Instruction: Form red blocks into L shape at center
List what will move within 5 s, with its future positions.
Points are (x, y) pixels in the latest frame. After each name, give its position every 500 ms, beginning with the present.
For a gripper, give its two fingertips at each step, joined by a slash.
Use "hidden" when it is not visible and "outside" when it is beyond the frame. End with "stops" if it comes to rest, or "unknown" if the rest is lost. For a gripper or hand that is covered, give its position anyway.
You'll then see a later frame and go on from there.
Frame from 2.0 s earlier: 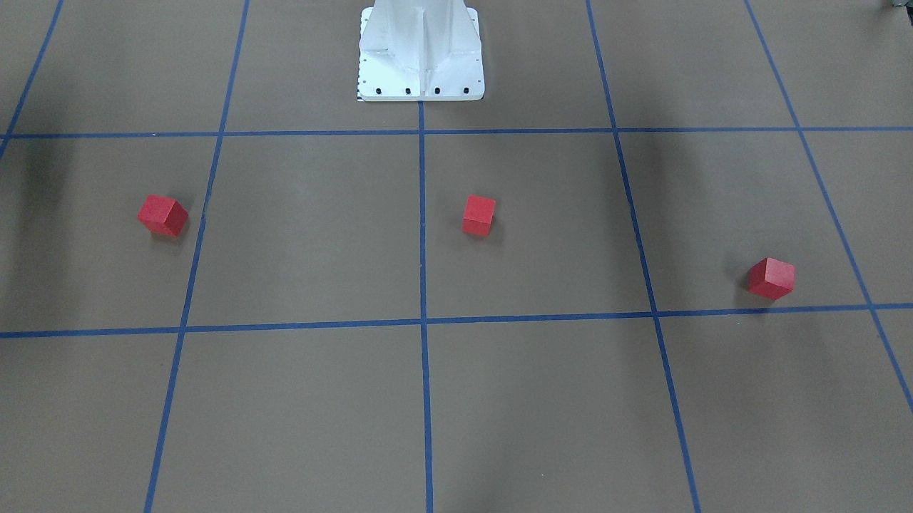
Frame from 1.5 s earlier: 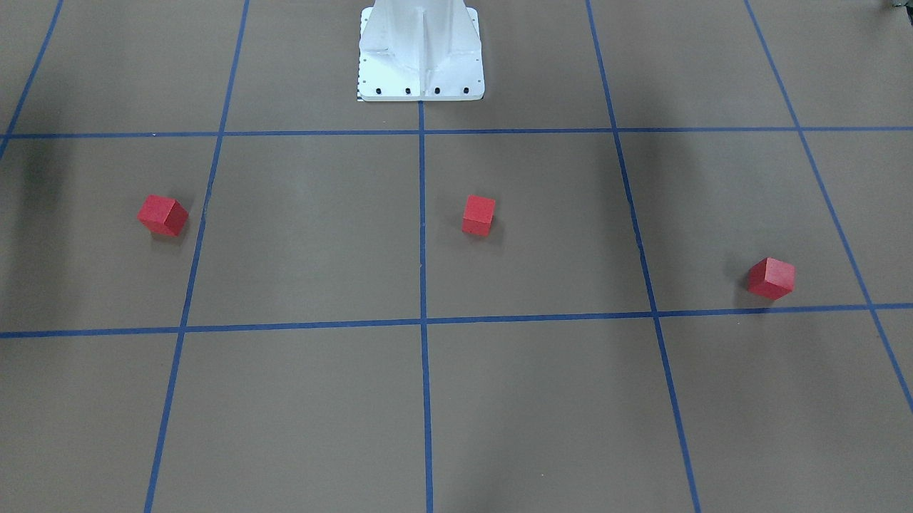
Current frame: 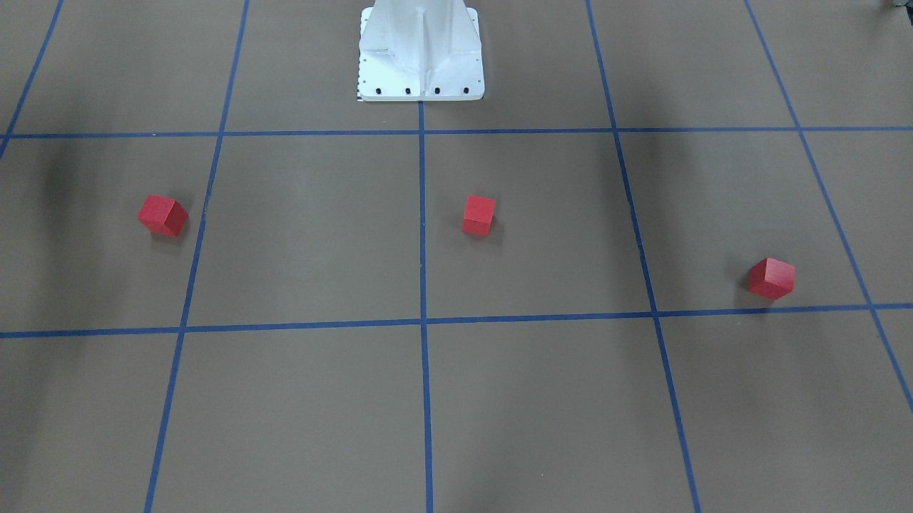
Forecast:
red block: (163, 217) (163, 217) (163, 217) (163, 217) (163, 217) (164, 216) (178, 214) (263, 212) (323, 208) (383, 205) (439, 201)
robot's right gripper: outside (104, 215)/(56, 210) (155, 210)/(111, 202) (173, 207)/(129, 200) (182, 215)/(139, 209) (180, 218)/(144, 212) (190, 214)/(164, 210) (284, 211)/(255, 209) (389, 197)/(360, 196) (443, 202)/(415, 201) (452, 204)/(424, 201)

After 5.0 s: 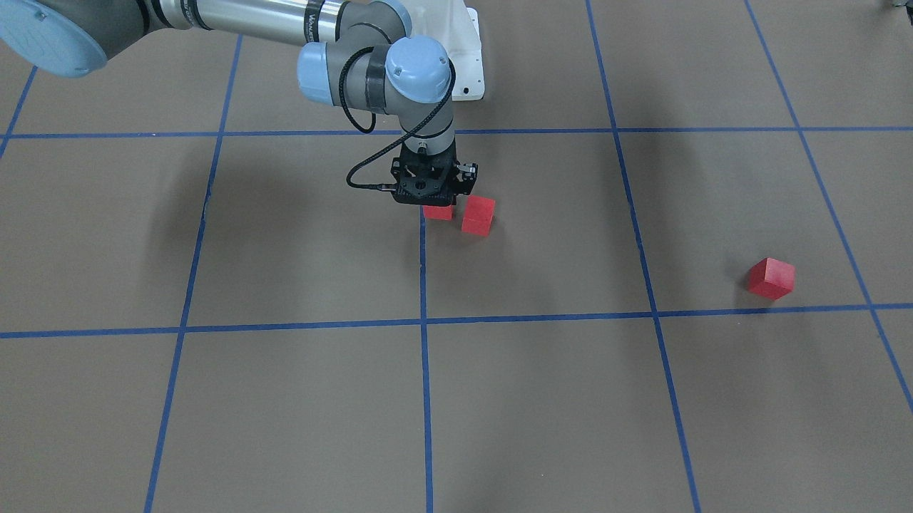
robot's left gripper: outside outside outside outside outside outside outside outside outside outside outside/(869, 172)
robot's right gripper: (452, 203)/(425, 201) (444, 204)/(416, 201) (438, 202)/(411, 199) (435, 202)/(408, 200) (436, 202)/(408, 200) (436, 202)/(408, 200) (436, 201)/(408, 200) (436, 201)/(409, 200) (437, 199)/(408, 198) (447, 194)/(399, 192) (405, 190)/(354, 186)

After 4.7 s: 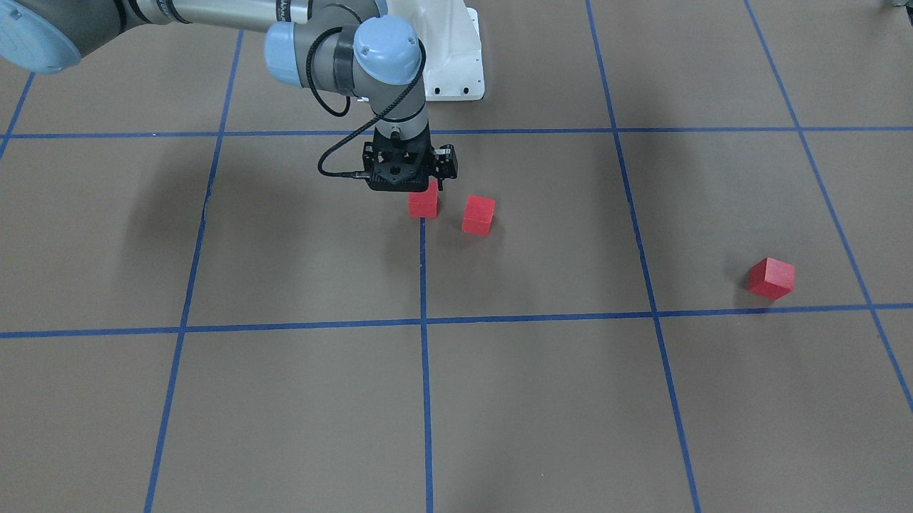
red block: (479, 215) (479, 215) (479, 215) (479, 215) (479, 215) (479, 215) (477, 216) (474, 216) (462, 223) (447, 231) (434, 235)
robot's left gripper: outside (857, 185)/(807, 177) (671, 205)/(622, 197) (543, 208)/(493, 196) (508, 213)/(460, 201) (503, 217)/(457, 205) (497, 218)/(452, 207) (486, 218)/(459, 212) (493, 222)/(465, 216) (470, 225)/(441, 223) (442, 233)/(413, 234)
robot's right gripper: (439, 190)/(391, 188) (361, 201)/(309, 194) (234, 234)/(180, 227) (162, 247)/(105, 243) (155, 250)/(98, 245) stops

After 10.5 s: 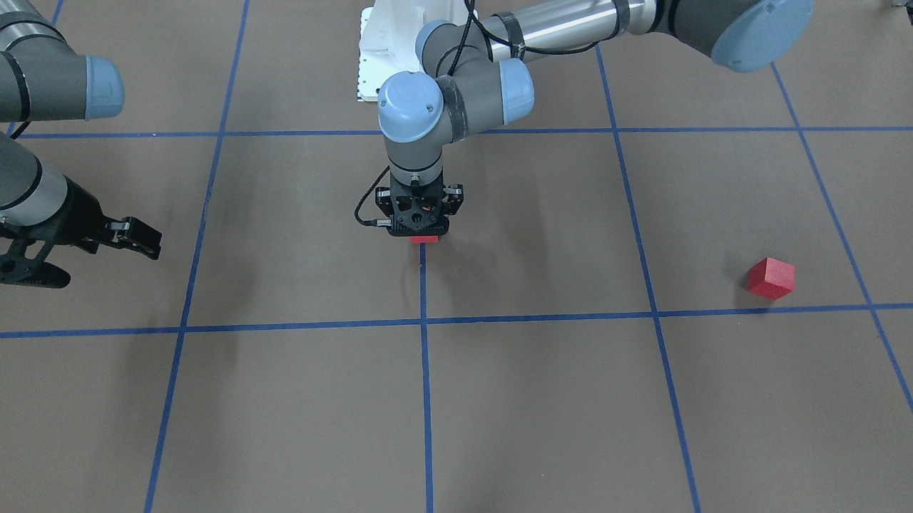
robot's left gripper: (436, 224)/(407, 224) (436, 224)/(407, 224) (435, 223)/(407, 224) (436, 223)/(408, 223) (439, 220)/(411, 221) (438, 219)/(410, 219) (436, 216)/(408, 217) (435, 215)/(408, 216) (435, 215)/(407, 216) (442, 211)/(396, 211) (445, 197)/(395, 195)

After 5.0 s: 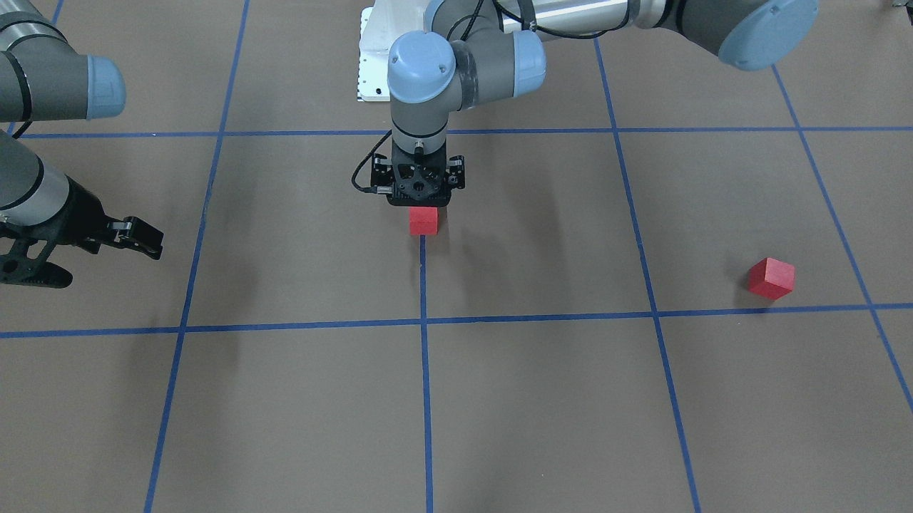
red block: (770, 278) (770, 278) (770, 278) (770, 278) (770, 278) (771, 279) (773, 280) (759, 277) (693, 254) (579, 219) (502, 195)
robot's left gripper: (443, 198)/(393, 197) (532, 182)/(482, 178) (693, 204)/(641, 192) (821, 266)/(765, 247) (831, 295)/(777, 275) (813, 295)/(762, 277) (802, 293)/(754, 276) (782, 289)/(753, 279) (707, 255)/(679, 261) (555, 195)/(539, 216) (498, 192)/(494, 217)
robot's right gripper: (157, 253)/(101, 248) (158, 254)/(102, 248) (159, 252)/(102, 247) (160, 250)/(104, 246) (164, 249)/(107, 244) (167, 247)/(111, 243) (168, 246)/(112, 243) (170, 245)/(114, 241) (177, 245)/(120, 241) stops

